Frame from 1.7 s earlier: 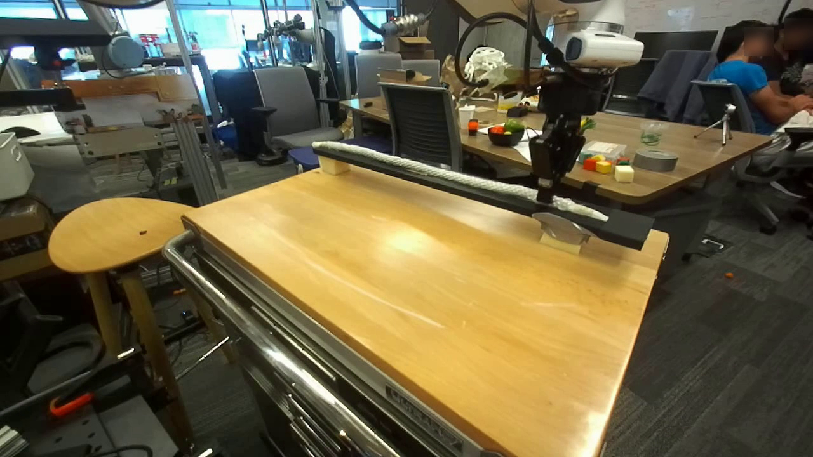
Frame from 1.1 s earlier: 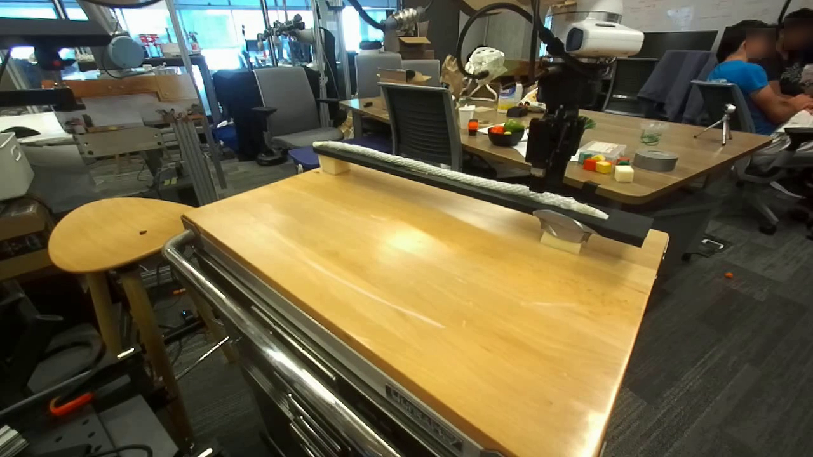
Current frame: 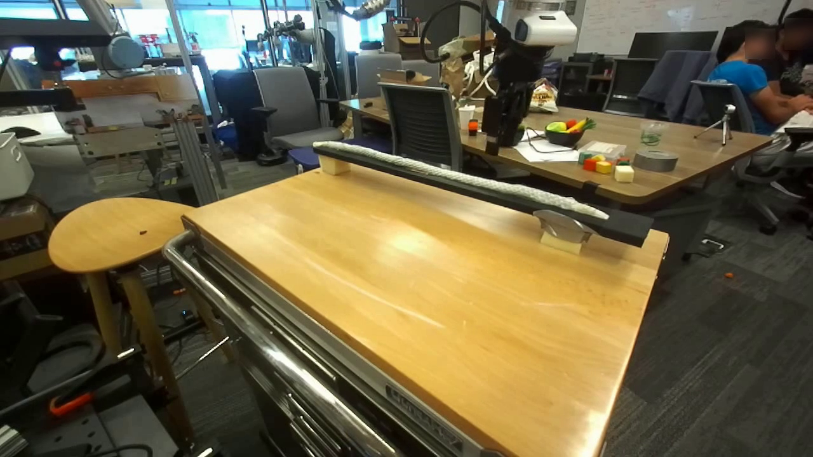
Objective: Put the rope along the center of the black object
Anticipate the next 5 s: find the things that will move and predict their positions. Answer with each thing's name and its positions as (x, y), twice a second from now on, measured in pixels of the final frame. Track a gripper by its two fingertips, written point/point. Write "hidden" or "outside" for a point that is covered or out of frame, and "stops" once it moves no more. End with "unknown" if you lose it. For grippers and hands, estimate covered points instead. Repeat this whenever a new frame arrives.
gripper: (494, 156)/(510, 145) (449, 163)/(453, 161) (420, 143)/(420, 143) (394, 159)/(395, 159) (384, 169)/(384, 169) (388, 161)/(388, 161) (400, 158)/(400, 158) (400, 161)/(400, 161) stops

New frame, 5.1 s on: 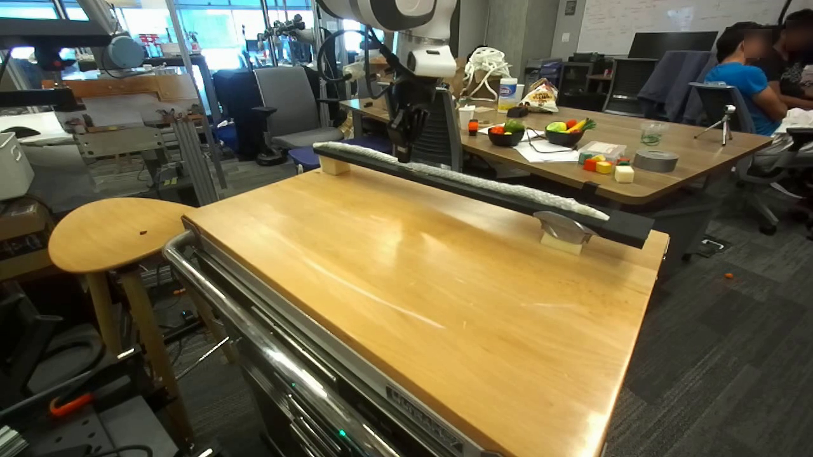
gripper: (404, 163)/(404, 163) (410, 155)/(412, 153) (401, 138)/(401, 138) (393, 147)/(400, 139) (385, 149)/(397, 137) (378, 138)/(379, 138) (371, 146)/(372, 146) stops

